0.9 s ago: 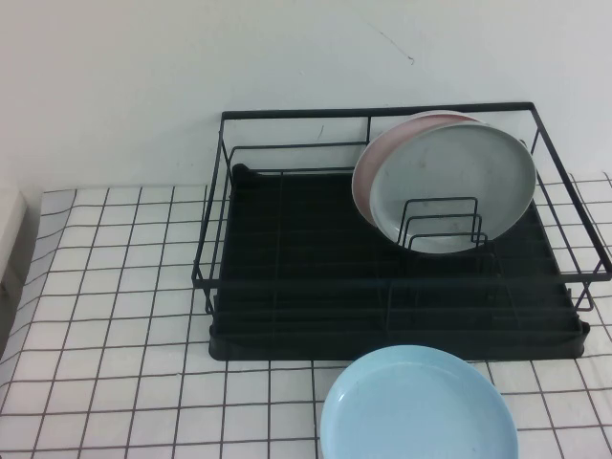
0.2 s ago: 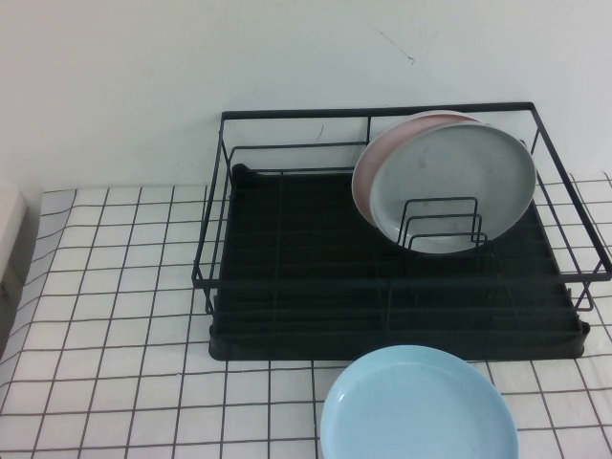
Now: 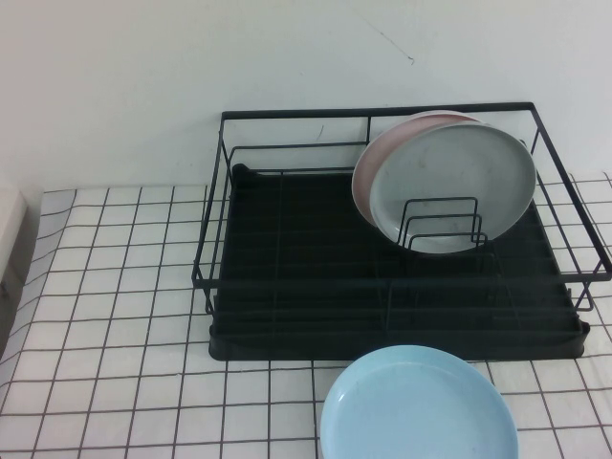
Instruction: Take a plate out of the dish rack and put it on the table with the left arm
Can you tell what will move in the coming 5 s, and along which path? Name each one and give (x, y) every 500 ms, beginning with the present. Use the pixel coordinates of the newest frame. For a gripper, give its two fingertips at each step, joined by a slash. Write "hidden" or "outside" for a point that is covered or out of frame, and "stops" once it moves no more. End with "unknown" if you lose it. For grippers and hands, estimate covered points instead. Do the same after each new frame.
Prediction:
gray plate: (452, 187) (452, 187) (452, 187) (452, 187) (452, 187) (452, 187) (452, 187) (452, 187) (452, 187) (454, 185) (479, 142)
robot's left gripper: (7, 455)/(7, 455) outside outside outside outside (55, 283)/(55, 283) (240, 153)/(240, 153) (397, 132)/(408, 140) (395, 130)/(423, 161) (404, 125)/(424, 146) (415, 137)/(417, 140)

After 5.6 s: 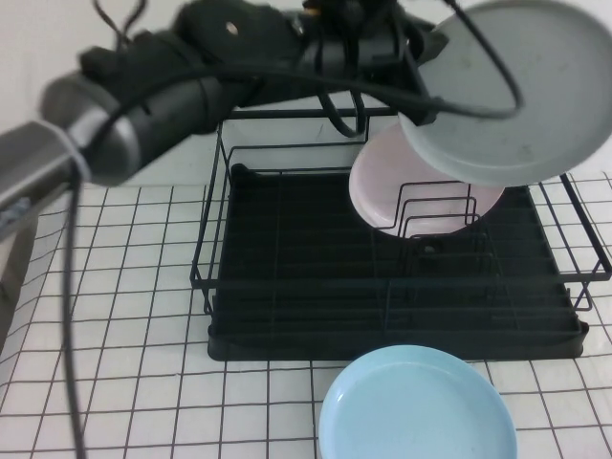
gray plate: (508, 93) (468, 263) (412, 402) (407, 412) (418, 432) stops
robot's left gripper: (456, 27)/(459, 30) (410, 167)/(413, 169) (360, 335)/(362, 337) (356, 339)/(373, 349) (359, 247)/(361, 248) (280, 90)/(280, 91) (291, 118)/(291, 118) (75, 197)/(75, 197) outside outside outside

